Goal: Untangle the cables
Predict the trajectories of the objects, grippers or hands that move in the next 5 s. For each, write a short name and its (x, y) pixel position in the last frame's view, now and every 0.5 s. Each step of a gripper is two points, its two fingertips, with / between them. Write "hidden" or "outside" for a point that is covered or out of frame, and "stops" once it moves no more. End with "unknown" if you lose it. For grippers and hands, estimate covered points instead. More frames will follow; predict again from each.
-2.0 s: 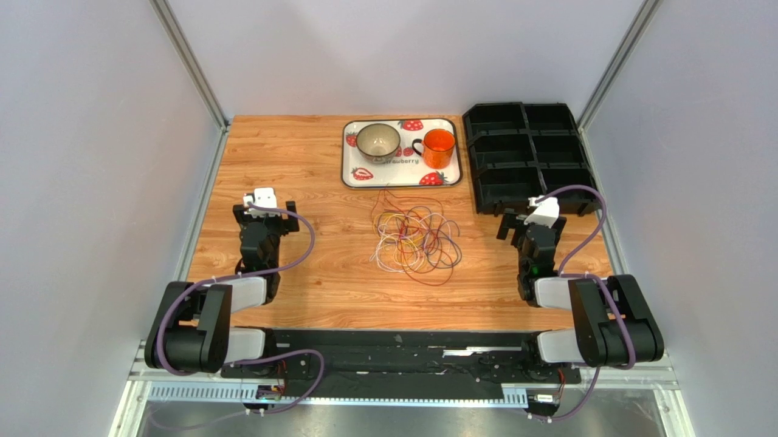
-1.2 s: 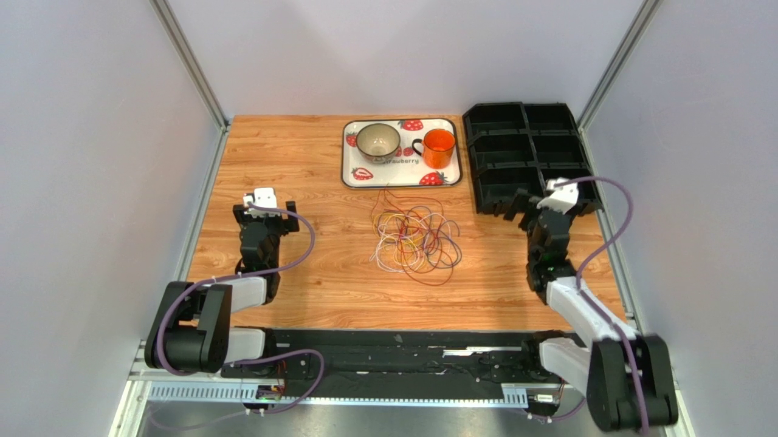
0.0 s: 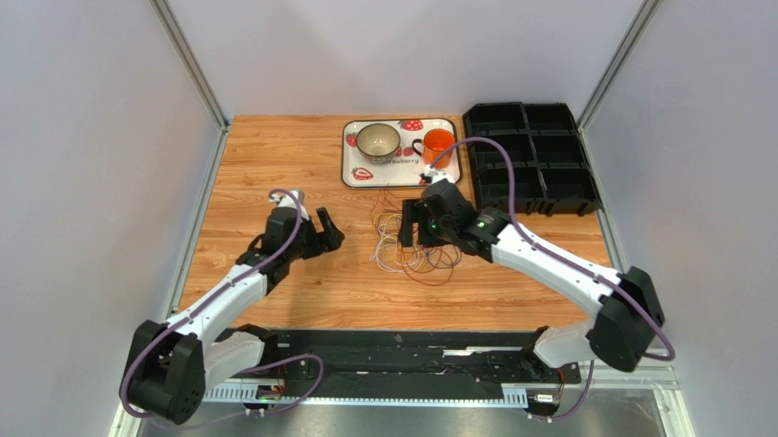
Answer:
white cable: (405, 244) (405, 244) (405, 244) (405, 234) (408, 217) (415, 223) (436, 186) (466, 165) (438, 214) (410, 232) (398, 237)
yellow cable: (402, 237) (402, 237) (402, 237) (402, 236) (403, 236) (406, 236) (407, 233) (413, 222) (409, 224) stops
robot's left gripper: (314, 243)/(340, 235) (322, 239)/(346, 233) (325, 239)/(348, 234) (325, 240)/(349, 235) (371, 243)/(397, 248) (398, 253)/(398, 253) (390, 251)/(390, 251) (401, 235)/(402, 235) (361, 245)/(389, 246) (334, 246)/(362, 245) (336, 243)/(363, 243)
robot's right gripper: (400, 237)/(427, 236) (380, 239)/(402, 239) (374, 237)/(388, 237) (375, 219)/(375, 219) (410, 195)/(410, 195) (430, 219)/(430, 219) (479, 102)/(479, 102) (542, 56)/(542, 56) (500, 148)/(500, 148) (428, 191)/(428, 191) (400, 204)/(401, 203)

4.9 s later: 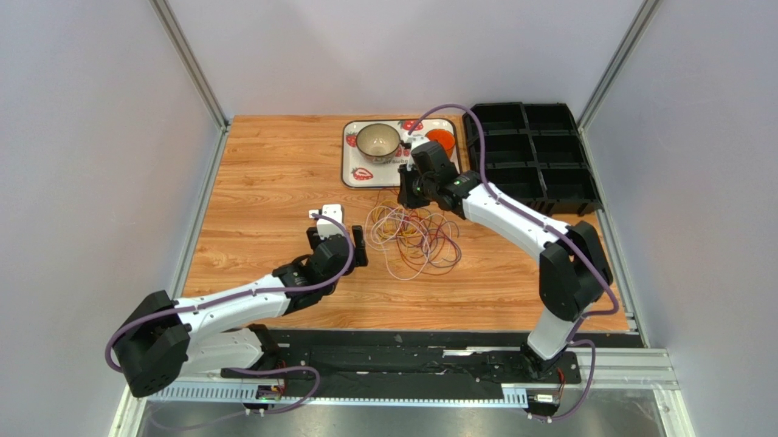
white cable: (399, 237) (396, 239) (396, 239) (396, 239) (396, 239) (394, 238) (391, 205) (402, 182) (408, 156) (470, 114) (462, 94)
robot's right gripper: (400, 200)/(401, 200) (405, 210)/(413, 208) (398, 212)/(415, 210) (393, 219)/(410, 217) (397, 223)/(404, 222) (398, 222)/(398, 222) (395, 172)/(395, 172) (421, 146)/(421, 146) (435, 124)/(435, 124) (528, 48)/(528, 48) (494, 46)/(494, 46)

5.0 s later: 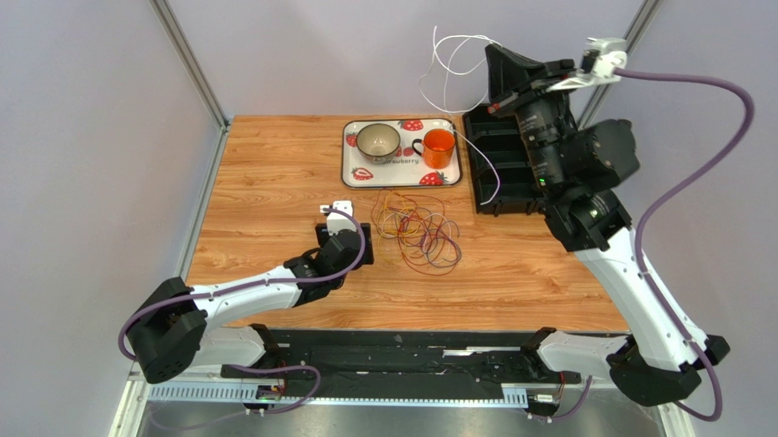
white cable: (461, 92) (496, 63) (533, 37) (547, 44) (554, 52) (558, 59) (559, 84) (556, 97) (550, 104) (547, 115) (547, 119)
robot's right gripper: (492, 46)/(492, 46) (537, 18)/(537, 18) (573, 0)/(573, 0) (585, 1)/(585, 1) (598, 5)/(598, 5) (589, 29)/(589, 29) (585, 76)/(585, 76) (585, 87)/(585, 87) (572, 100)/(572, 100) (565, 97)/(583, 113) (575, 67)/(589, 88)

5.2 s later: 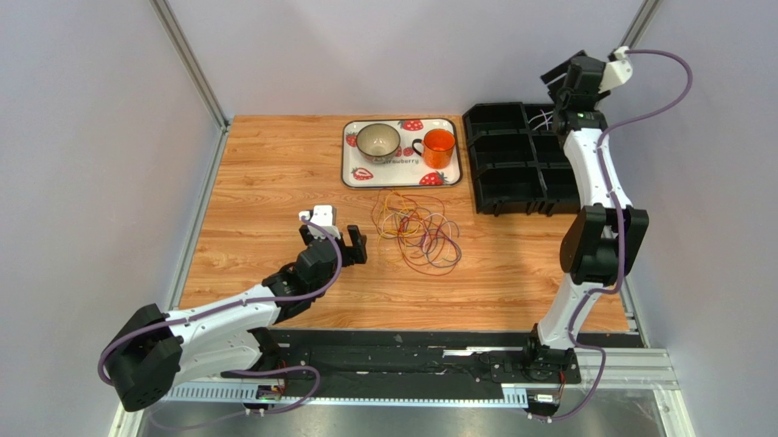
red cable: (425, 239) (425, 239) (425, 239) (425, 239) (425, 238) (421, 233) (419, 201) (418, 210) (417, 251) (417, 262) (418, 263)
robot's left gripper: (334, 235)/(364, 236) (341, 242)/(367, 242) (359, 248)/(385, 253) (398, 240)/(412, 244) (399, 246)/(399, 246) (397, 224)/(397, 224) (387, 116)/(387, 116) (379, 238)/(379, 238) (385, 257)/(385, 257) (389, 269)/(389, 269) (396, 273)/(396, 273)
robot's right gripper: (552, 73)/(566, 93) (444, 168)/(462, 177) (433, 232)/(452, 237) (440, 248)/(459, 253) (442, 249)/(461, 254) (447, 251)/(467, 255) (470, 229)/(492, 235) (472, 235)/(493, 240) (443, 265)/(463, 269) (437, 284)/(458, 292) (432, 287)/(450, 293)

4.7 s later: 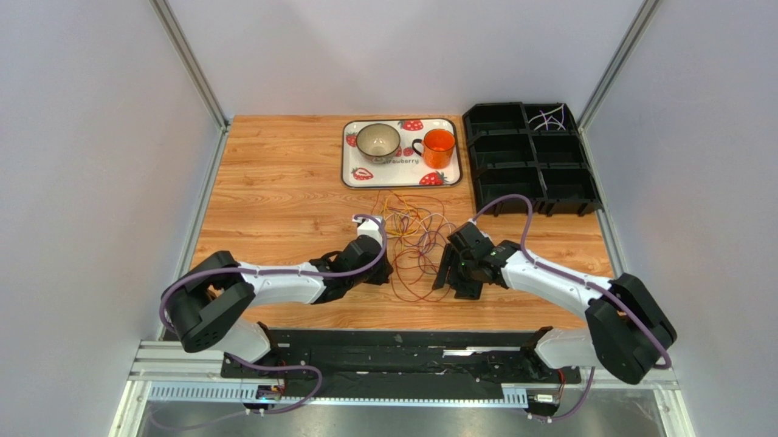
red cable: (417, 262) (419, 263) (420, 264) (426, 262) (443, 249) (500, 221) (575, 190) (519, 143) (520, 88) (543, 113) (562, 127)
robot's left gripper: (392, 269)/(392, 269) (400, 274)/(400, 274) (402, 275)/(402, 275) (404, 278)/(407, 278) (403, 274)/(410, 275) (402, 276)/(410, 278) (406, 274)/(413, 276) (402, 273)/(418, 276) stops
robot's right gripper: (433, 288)/(453, 296) (430, 286)/(445, 290) (438, 287)/(438, 287) (444, 283)/(444, 283) (472, 242)/(472, 242) (537, 184)/(537, 184) (636, 122)/(636, 122) (573, 69)/(573, 69) outside outside outside

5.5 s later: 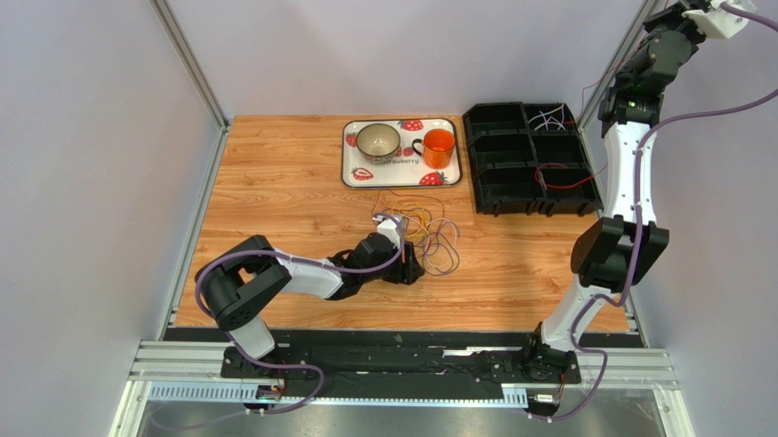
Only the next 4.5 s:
red cable: (580, 140) (577, 129) (599, 135) (603, 140) (595, 143) (590, 144) (590, 149) (586, 157) (580, 164) (574, 170)
robot's right gripper: outside outside (724, 38)/(724, 38) (706, 59)/(706, 59) (672, 67)/(672, 67) (681, 65)/(681, 65) (669, 92)/(669, 92) (660, 106)/(660, 106) (643, 132)/(643, 132) (624, 155)/(624, 155)

